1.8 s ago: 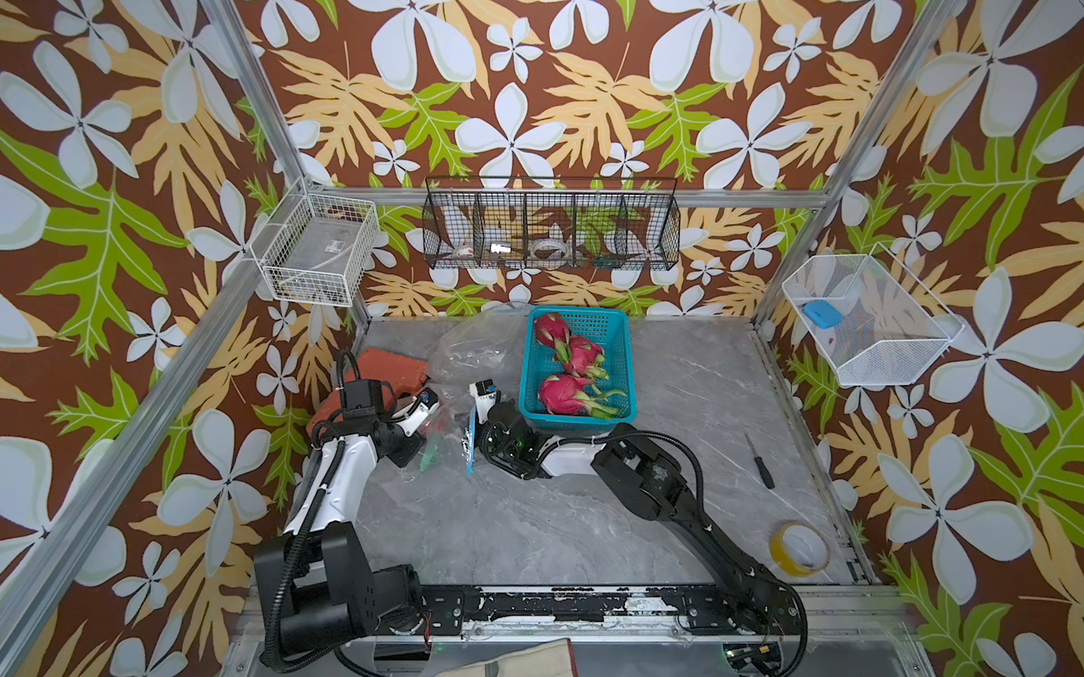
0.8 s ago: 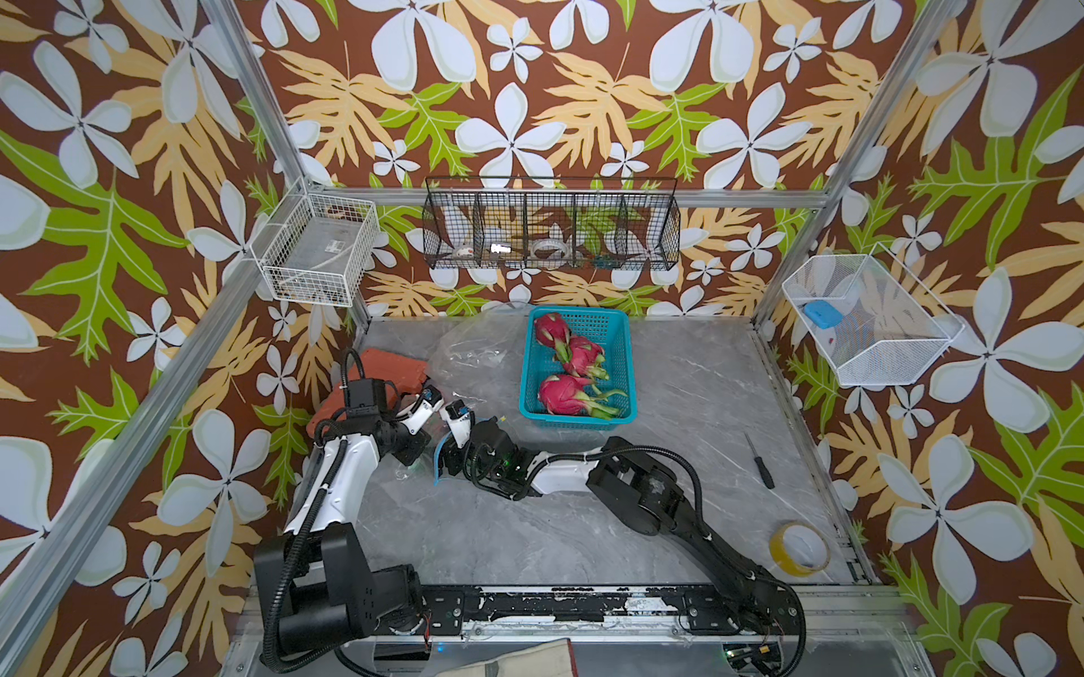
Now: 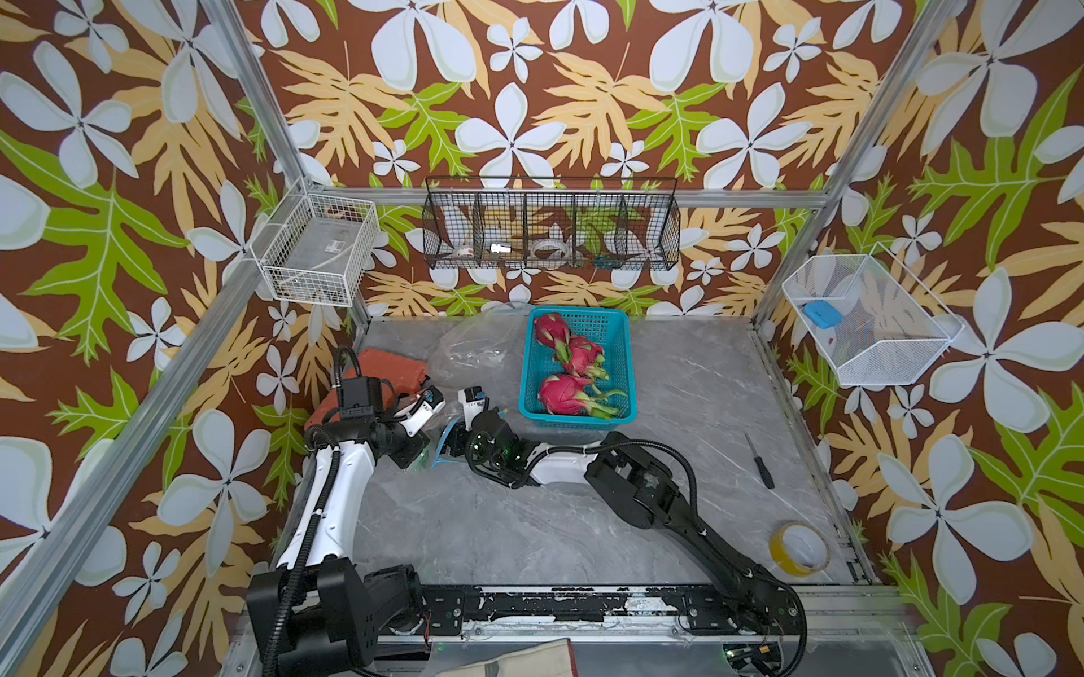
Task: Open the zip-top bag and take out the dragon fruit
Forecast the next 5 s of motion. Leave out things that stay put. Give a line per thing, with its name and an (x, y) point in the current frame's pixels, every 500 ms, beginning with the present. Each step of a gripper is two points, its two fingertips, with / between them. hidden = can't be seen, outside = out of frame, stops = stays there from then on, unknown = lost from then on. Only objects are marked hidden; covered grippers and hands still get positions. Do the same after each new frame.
bright red dragon fruit: (417, 428) (403, 420) (448, 413) (472, 421) (467, 418) (464, 416) (464, 433) (469, 445) stops
clear zip-top bag with blue seal: (425, 433) (408, 428) (452, 424) (478, 430) (479, 431) (479, 430) (479, 443) (481, 454) stops
robot's left gripper: (421, 436)/(423, 437) (413, 437)/(414, 439) (423, 435)/(424, 436) (416, 392)/(448, 417) (446, 404)/(459, 409) (440, 405)/(456, 412) (443, 445)/(444, 446) (428, 455)/(441, 467) (446, 454)/(448, 456) (441, 458)/(442, 459) (441, 446)/(459, 466)
robot's right gripper: (426, 429)/(453, 423) (401, 435)/(432, 425) (459, 430)/(464, 429) (484, 443)/(490, 440) (482, 435)/(487, 431) (482, 432)/(488, 429) (485, 445)/(490, 441) (487, 465)/(502, 448) (491, 461)/(496, 454) (498, 459)/(504, 453) (495, 465)/(508, 450)

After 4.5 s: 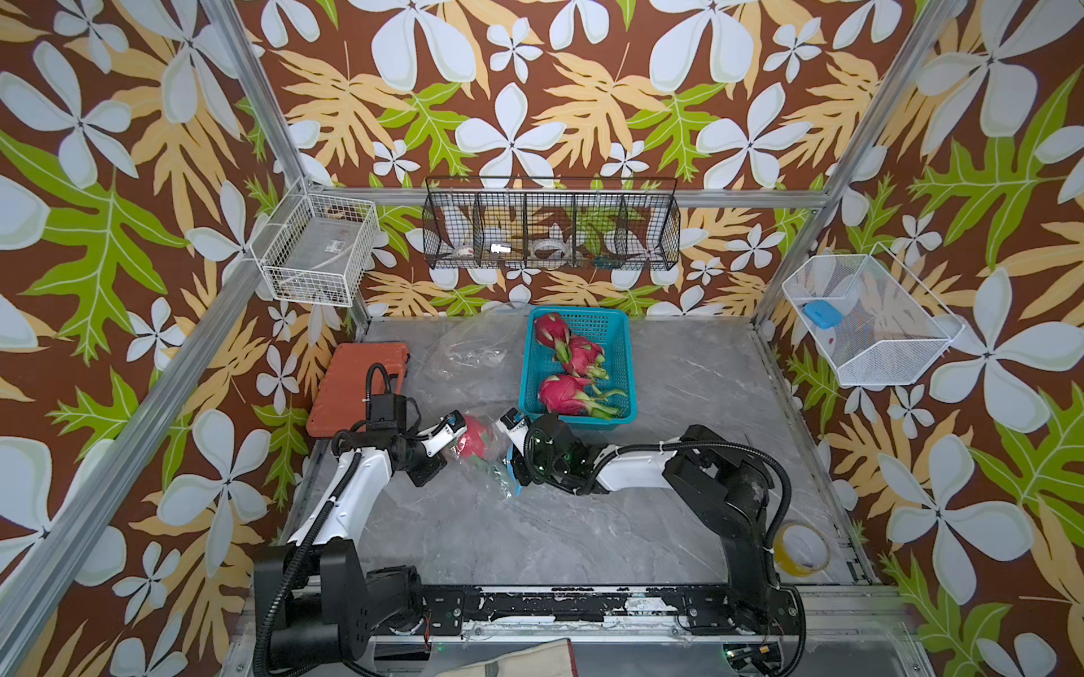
robot's left gripper: (441, 458)/(442, 459) (441, 446)/(459, 466) (459, 461)/(463, 464) (454, 469)/(455, 470) (459, 452)/(470, 458) (455, 443)/(456, 444) (447, 450)/(448, 451) (446, 442)/(448, 443) (448, 440)/(449, 441) (447, 446)/(448, 447) (433, 452)/(434, 453)
robot's right gripper: (498, 459)/(504, 453) (495, 465)/(508, 450) (480, 463)/(490, 453) (487, 456)/(501, 446) (474, 453)/(488, 445) (480, 450)/(496, 441) (481, 452)/(499, 443) (465, 448)/(497, 426) (464, 446)/(494, 426) (465, 449)/(483, 436) (492, 443)/(496, 440)

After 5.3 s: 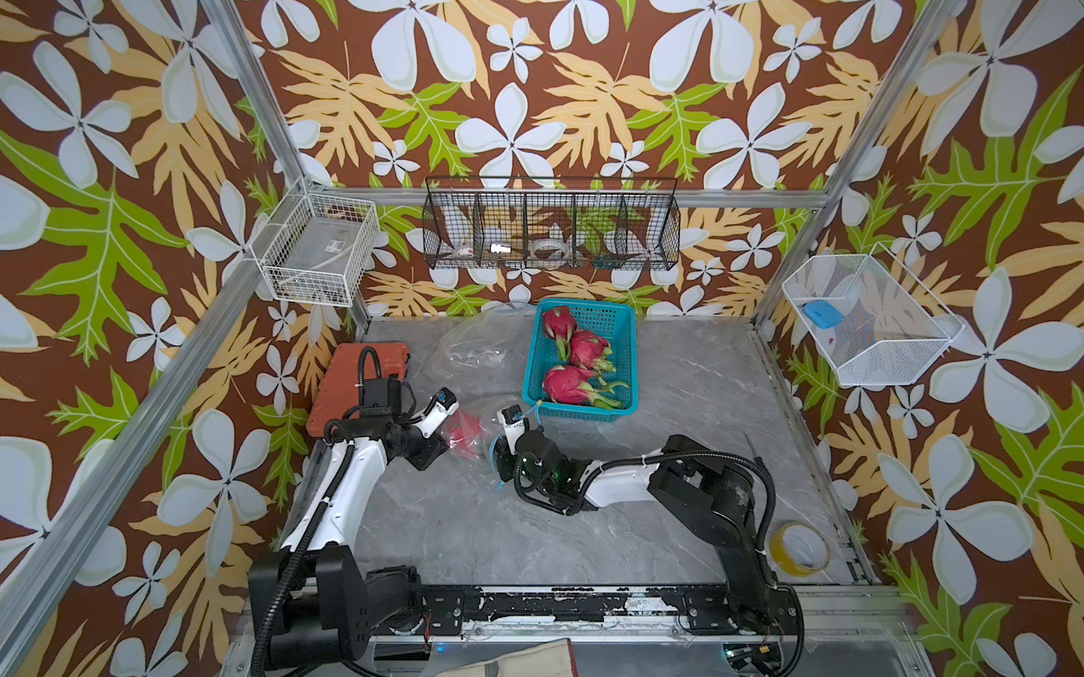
bright red dragon fruit: (462, 433) (461, 440) (469, 435) (471, 435) (452, 437) (444, 438) (446, 431) (449, 428) (451, 429) (443, 459) (444, 466)
clear zip-top bag with blue seal: (474, 438) (476, 447) (488, 447) (488, 447) (474, 452) (468, 457) (457, 451) (454, 447) (466, 443) (472, 465) (475, 474)
robot's left gripper: (433, 437)/(446, 448) (450, 455)/(464, 468) (448, 448)/(449, 449) (447, 446)/(448, 447) (427, 441)/(447, 460) (428, 469)/(442, 479) (421, 441)/(434, 452) (404, 461)/(427, 473) (434, 424)/(436, 426) (452, 389)/(454, 390) (399, 455)/(423, 477)
robot's right gripper: (493, 441)/(497, 439) (481, 441)/(489, 438) (491, 441)/(524, 422) (503, 442)/(505, 441) (502, 442)/(508, 440) (487, 453)/(496, 449) (458, 446)/(464, 443) (461, 443)/(468, 439) (483, 450)/(491, 447) (493, 458)/(504, 454) (495, 461)/(507, 455)

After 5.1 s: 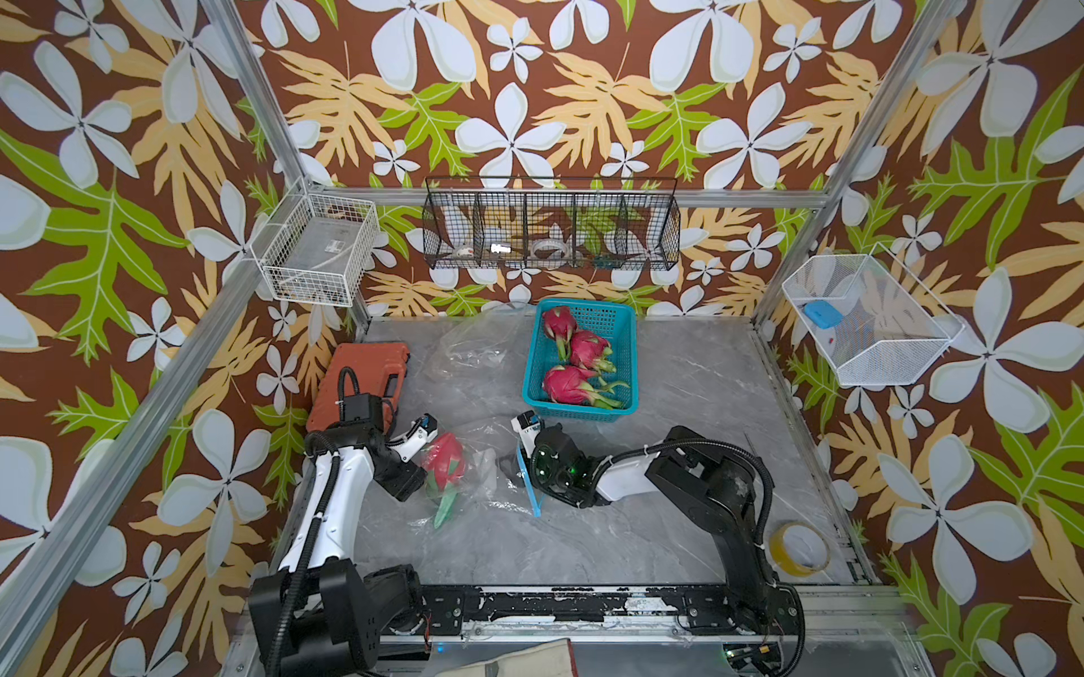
bright red dragon fruit: (445, 465) (447, 457) (449, 456) (449, 455) (471, 444) (481, 443) (476, 453) (474, 452) (464, 443) (461, 451) (475, 455)
clear zip-top bag with blue seal: (476, 474) (469, 467) (466, 466) (466, 465) (477, 461) (482, 458) (477, 462) (474, 464) (464, 454) stops
robot's left gripper: (396, 463)/(421, 485) (422, 447)/(424, 448) (438, 410)/(442, 415) (425, 443)/(430, 445) (466, 409)/(467, 411) (472, 408)/(473, 410) (446, 421)/(447, 422) (450, 430)/(452, 431) (453, 430)/(454, 432) (457, 426)/(458, 428) (440, 433)/(441, 434)
robot's right gripper: (496, 463)/(508, 457) (497, 464)/(509, 458) (493, 461)/(510, 454) (494, 463)/(509, 456) (494, 463)/(510, 455) (497, 463)/(526, 449) (488, 459)/(518, 441) (477, 468)/(507, 447) (465, 460)/(493, 435) (449, 456)/(474, 431) (471, 461)/(489, 444)

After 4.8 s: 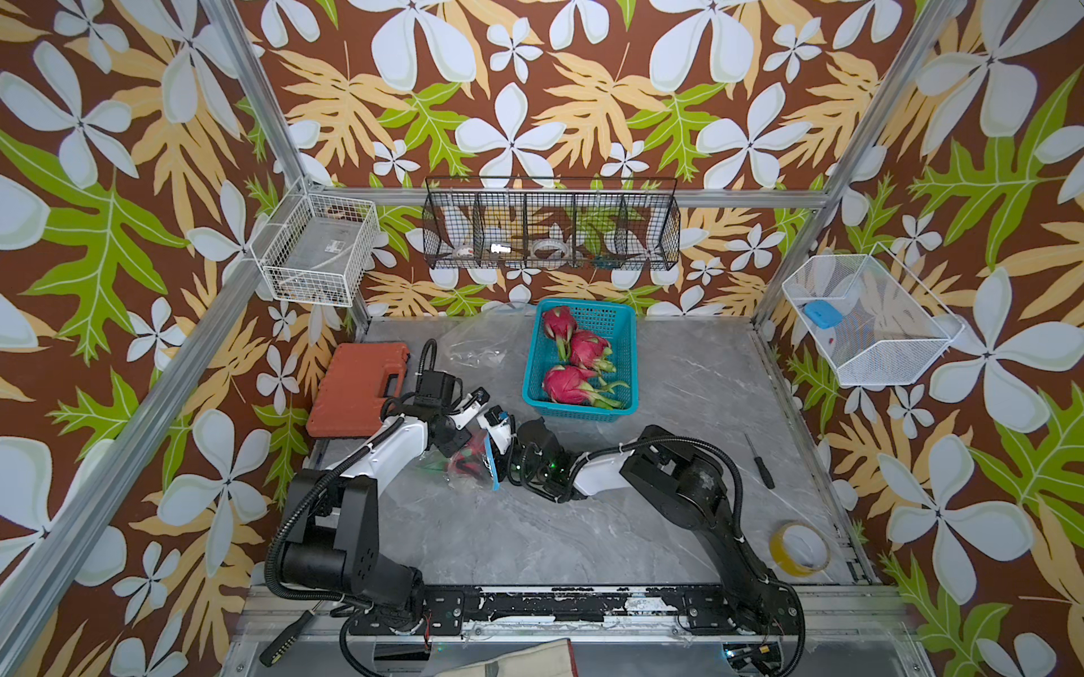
bright red dragon fruit: (464, 460) (491, 447) (542, 431) (575, 376) (596, 336) (611, 322) (619, 334) stops
clear zip-top bag with blue seal: (459, 454) (469, 455) (480, 452) (488, 419) (486, 415) (484, 433) (483, 435) (483, 435) (482, 439) (482, 445) (481, 450)
robot's left gripper: (453, 432)/(454, 433) (429, 429)/(430, 430) (421, 423)/(422, 424) (422, 418)/(423, 419) (416, 417)/(417, 418) (406, 410)/(412, 415) (415, 353)/(455, 373) (432, 356)/(471, 367) (429, 393)/(467, 395) (418, 417)/(459, 418) (411, 407)/(453, 406)
robot's right gripper: (460, 459)/(476, 442) (486, 457)/(505, 439) (533, 451)/(554, 431) (550, 408)/(571, 393) (594, 344)/(618, 342) (604, 316)/(630, 317) (608, 310)/(643, 308) (637, 315)/(678, 311) (704, 391)/(748, 400) (697, 424)/(740, 428) (691, 410)/(734, 411)

